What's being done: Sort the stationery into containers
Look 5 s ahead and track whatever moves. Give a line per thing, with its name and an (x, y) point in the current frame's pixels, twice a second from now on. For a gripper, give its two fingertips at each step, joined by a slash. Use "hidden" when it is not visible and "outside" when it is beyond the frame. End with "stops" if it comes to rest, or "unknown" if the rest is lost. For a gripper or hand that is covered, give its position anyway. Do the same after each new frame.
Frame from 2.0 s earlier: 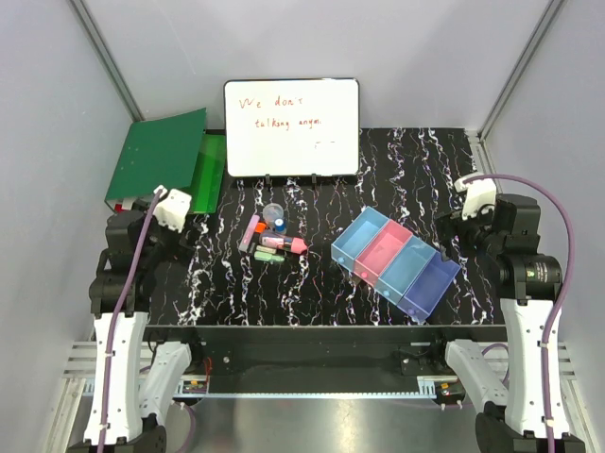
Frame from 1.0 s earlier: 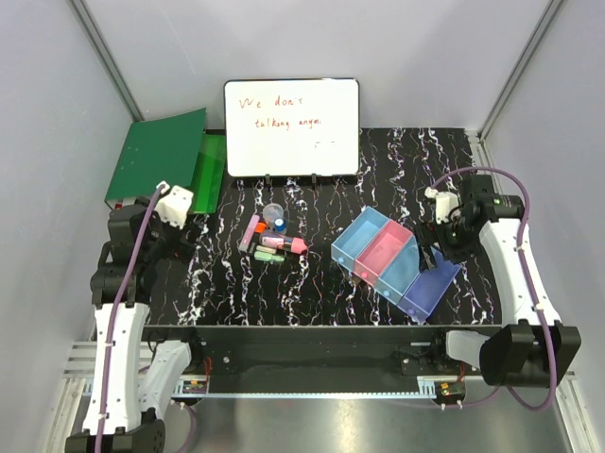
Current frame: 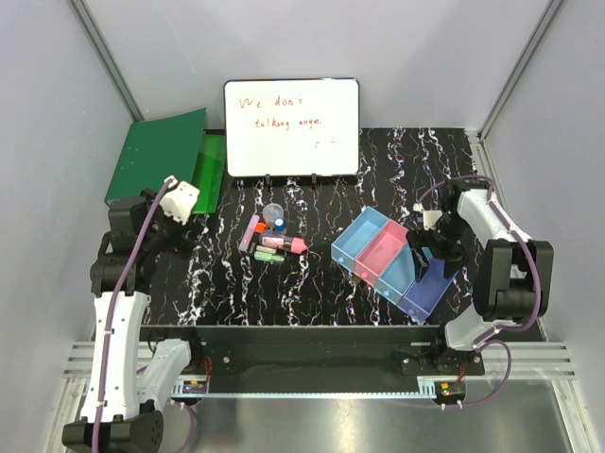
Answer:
blue and pink four-bin organizer: (395, 264) (398, 261) (399, 253) (397, 246) (388, 231) (359, 209) (348, 206) stops
robot's left gripper: (158, 215)/(192, 234) (158, 214)/(192, 234) (159, 214)/(193, 234) (159, 214)/(193, 234) (161, 215)/(195, 234) (164, 215)/(197, 234) (167, 215)/(200, 235) (174, 216)/(205, 237) (227, 207)/(242, 237) (271, 203)/(280, 231) (272, 197)/(283, 224)
robot's right gripper: (417, 280)/(444, 278) (414, 273)/(441, 271) (416, 250)/(436, 247) (417, 239)/(418, 239) (409, 216)/(410, 216) (381, 196)/(381, 196) (357, 198)/(375, 199) (365, 191)/(388, 185) (412, 209)/(441, 185) (431, 217)/(460, 192) (431, 215)/(461, 190)

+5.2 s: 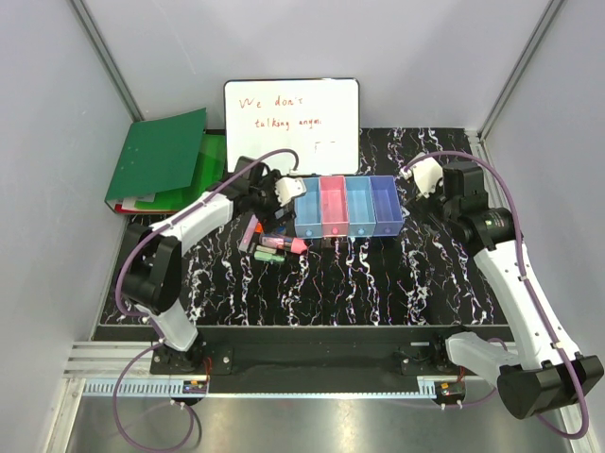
robot's left gripper: (275, 198)/(285, 225) (276, 206)/(285, 231) (278, 213)/(281, 223) (277, 214)/(282, 226) (284, 196)/(288, 215) (287, 205)/(287, 225) (290, 209)/(288, 226) (291, 213)/(289, 222) (288, 216)/(287, 225) (290, 190)/(289, 199) (302, 180)/(301, 188)
robot's right gripper: (431, 215)/(461, 190) (432, 212)/(462, 187) (433, 208)/(464, 183) (433, 208)/(464, 183) (436, 208)/(468, 183) (438, 207)/(470, 182) stops

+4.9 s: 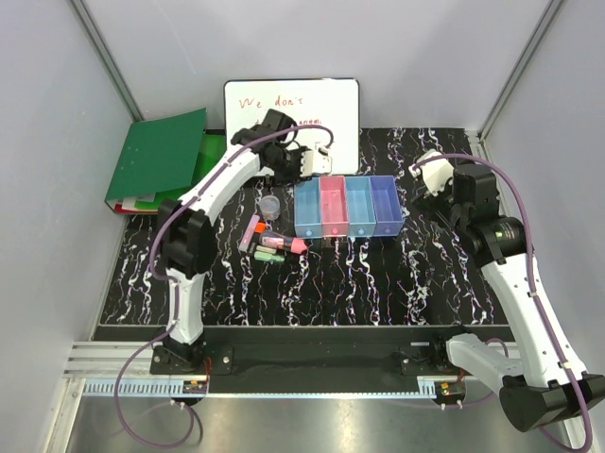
robot's left gripper: (301, 174)/(300, 183) (309, 194)/(307, 202) (315, 194)/(311, 212) (315, 185)/(312, 206) (314, 181)/(313, 203) (297, 164)/(298, 195) (276, 173)/(282, 201) (275, 180)/(280, 208) (268, 185)/(273, 212) (266, 194)/(269, 209) (267, 193)/(270, 208)

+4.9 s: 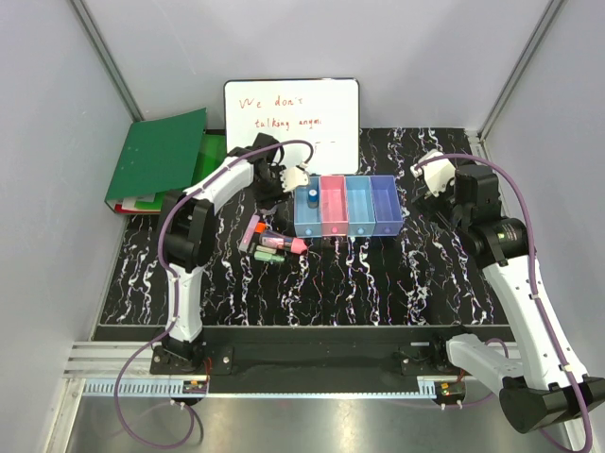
small clear round jar: (268, 206) (272, 203) (290, 202) (306, 208) (306, 211) (307, 211) hidden (307, 210) stops
robot's left gripper: (267, 193)/(270, 208) (269, 193)/(271, 208) (286, 180)/(286, 197) (308, 189)/(306, 207) (308, 199)/(307, 215) (310, 201)/(309, 218) (310, 203)/(309, 219) (310, 200)/(310, 220) (311, 196)/(311, 218) (291, 185)/(297, 214) (287, 215)/(281, 244)

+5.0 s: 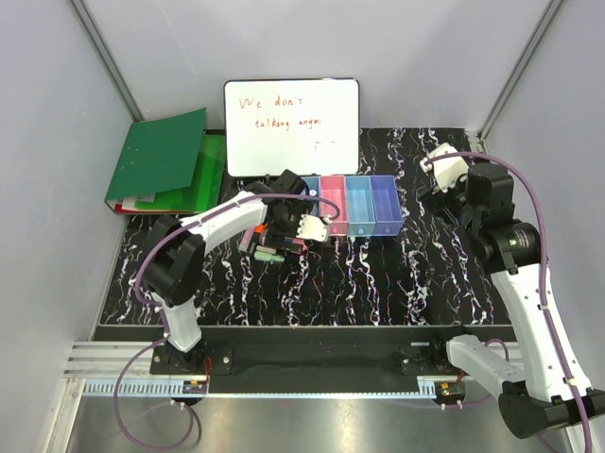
pink-capped stationery tube: (284, 243) (284, 243) (284, 243) (285, 241) (287, 233) (290, 218) (306, 205) (329, 196) (343, 189) (352, 185) (359, 183)
robot's left gripper: (288, 216)/(281, 244) (287, 219)/(279, 246) (277, 221)/(270, 248) (277, 225)/(271, 246) (276, 229)/(272, 244) (274, 212)/(273, 229) (286, 193)/(294, 210) (319, 194)/(327, 214) (329, 187)/(337, 206) (337, 185)/(343, 204) (345, 182)/(351, 202)
robot's right gripper: (446, 202)/(482, 179) (446, 203)/(482, 180) (446, 203)/(482, 180) (446, 203)/(481, 180) (445, 203)/(481, 180) (421, 216)/(455, 196) (380, 204)/(407, 191) (361, 169)/(380, 164) (359, 175)/(375, 172) (360, 189)/(376, 185) (360, 192)/(375, 189)

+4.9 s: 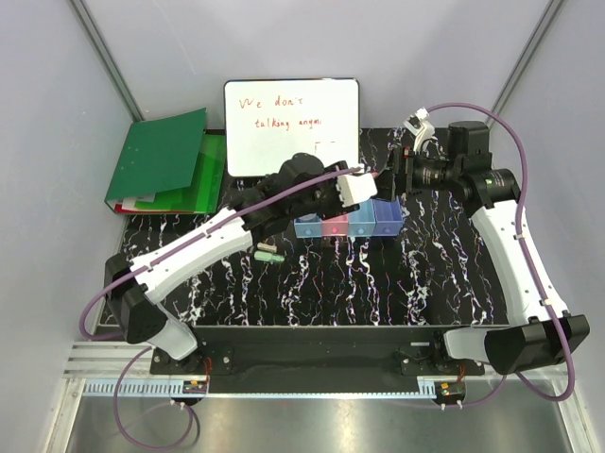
pink-capped stationery tube: (359, 183) hidden hidden (381, 166) (393, 174) (392, 172) (386, 179) (382, 184) stops
robot's left gripper: (343, 180)/(349, 200) (346, 183)/(352, 203) (342, 175)/(354, 212) (298, 190)/(314, 227) (282, 193)/(299, 228) (280, 192)/(298, 227) stops
robot's right gripper: (360, 192)/(376, 189) (363, 190)/(372, 188) (366, 190)/(375, 188) (387, 167)/(401, 162) (394, 173)/(406, 164) (389, 171)/(400, 162) (382, 179)/(392, 170) (378, 182)/(388, 174) (377, 186)/(387, 178) (376, 189)/(392, 175) (378, 175)/(398, 158)

